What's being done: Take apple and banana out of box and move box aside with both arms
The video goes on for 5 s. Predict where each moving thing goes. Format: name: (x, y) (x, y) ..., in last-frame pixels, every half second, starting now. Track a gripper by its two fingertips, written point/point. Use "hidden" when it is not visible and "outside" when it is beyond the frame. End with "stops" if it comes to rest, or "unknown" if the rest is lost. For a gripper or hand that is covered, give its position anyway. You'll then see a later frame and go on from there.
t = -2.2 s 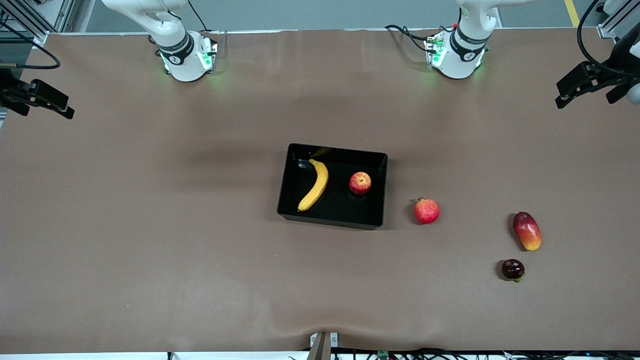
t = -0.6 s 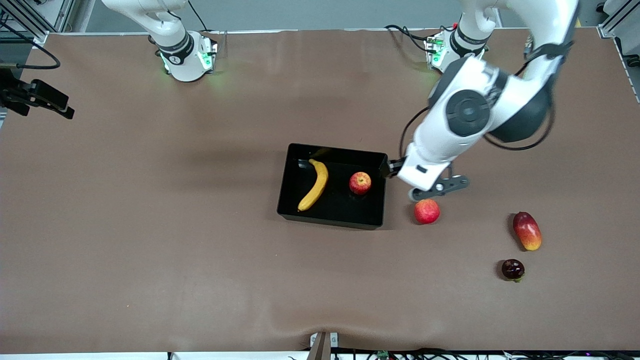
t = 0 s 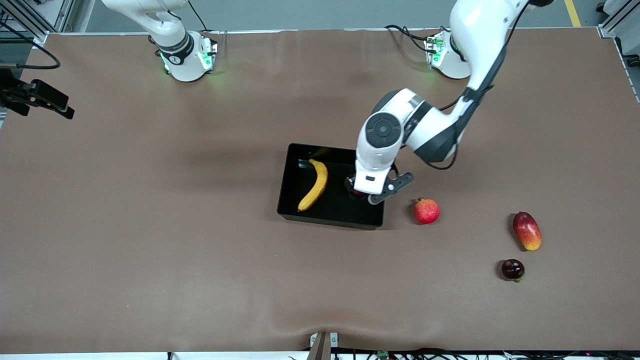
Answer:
red apple: (360, 183) hidden hidden hidden (412, 192) (474, 195) (491, 206) (490, 209) stops
robot's left gripper: (355, 186)/(379, 171) (350, 190)/(371, 174) (349, 191)/(368, 178) (348, 197)/(366, 185) (399, 193)/(422, 182) (468, 201)/(493, 190) (488, 213)/(510, 201) (483, 216)/(501, 206) (479, 215)/(496, 205) (477, 217)/(500, 204) (429, 201)/(459, 193)
robot's right gripper: (30, 112)/(71, 115) (30, 112)/(71, 115) (30, 112)/(71, 115) (30, 112)/(71, 115) (30, 112)/(71, 115) (30, 112)/(71, 115) (31, 113)/(72, 116) (36, 114)/(77, 117) (54, 117)/(95, 117) (51, 130)/(92, 131) (29, 150)/(70, 154)

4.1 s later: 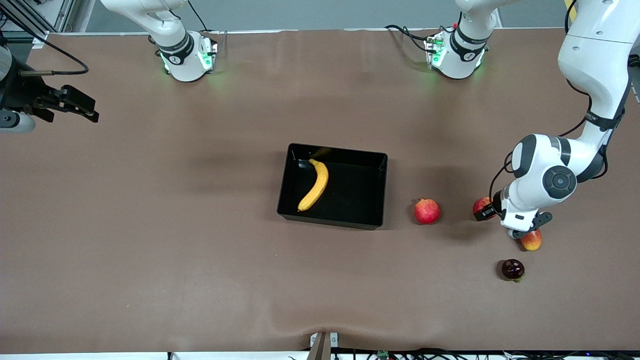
yellow banana: (316, 185) (316, 185) (316, 185) (316, 185) (316, 185) (316, 185) (316, 186) (314, 194) (329, 210) (388, 231) (445, 249)
robot's left gripper: (479, 215)/(496, 205) (474, 215)/(498, 202) (416, 197)/(446, 190) (342, 176)/(371, 175) (314, 182)/(341, 181) (313, 183)/(338, 182) (316, 182)/(334, 181) (316, 187)/(327, 187) (321, 200)/(333, 199) (387, 223)/(401, 221) (460, 240)/(474, 240)
robot's right gripper: (55, 118)/(96, 118) (49, 133)/(90, 134) (29, 157)/(70, 161) (42, 183)/(79, 187) (78, 180)/(109, 192) (105, 188)/(133, 203) (132, 204)/(160, 217) (163, 199)/(193, 209) (195, 193)/(225, 197) (231, 198)/(260, 196) (263, 198)/(291, 193)

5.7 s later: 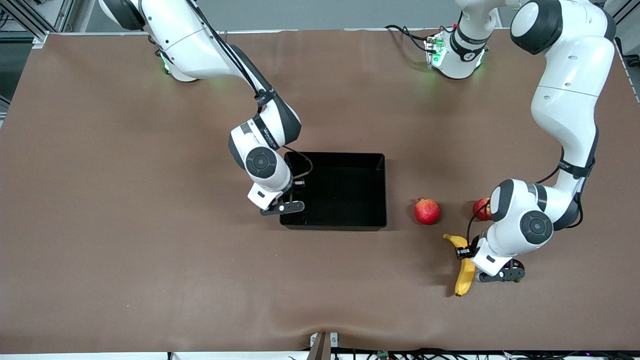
black box: (333, 191) (330, 194) (262, 202) (194, 210) (169, 207) (145, 203) (135, 202) stops
robot's left gripper: (461, 257)/(472, 255) (469, 260)/(495, 255) (512, 252)/(547, 247) (538, 216)/(580, 211) (543, 167)/(589, 162) (548, 137)/(595, 132) (553, 126)/(600, 124) (547, 119)/(594, 116) (546, 114)/(592, 111) (545, 116)/(590, 113) (554, 115)/(601, 113)
robot's right gripper: (282, 192)/(293, 190) (280, 198)/(281, 198) (218, 208)/(219, 208) (147, 212)/(148, 212) (90, 198)/(90, 198) (89, 196)/(89, 196) (89, 197)/(100, 198) (68, 209)/(97, 208) (51, 192)/(86, 189) (65, 154)/(103, 155) (51, 127)/(91, 128)

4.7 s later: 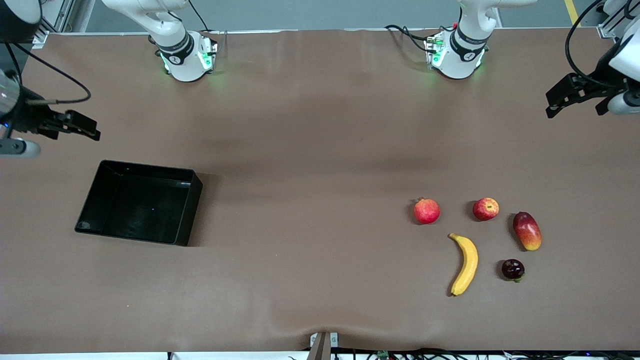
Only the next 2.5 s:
robot's left gripper: (548, 116)/(594, 113) (553, 117)/(599, 115) (552, 121)/(599, 120) (553, 122)/(600, 120) (550, 125)/(596, 123) (542, 134)/(586, 133)
robot's right gripper: (59, 136)/(98, 137) (47, 123)/(87, 125) stops

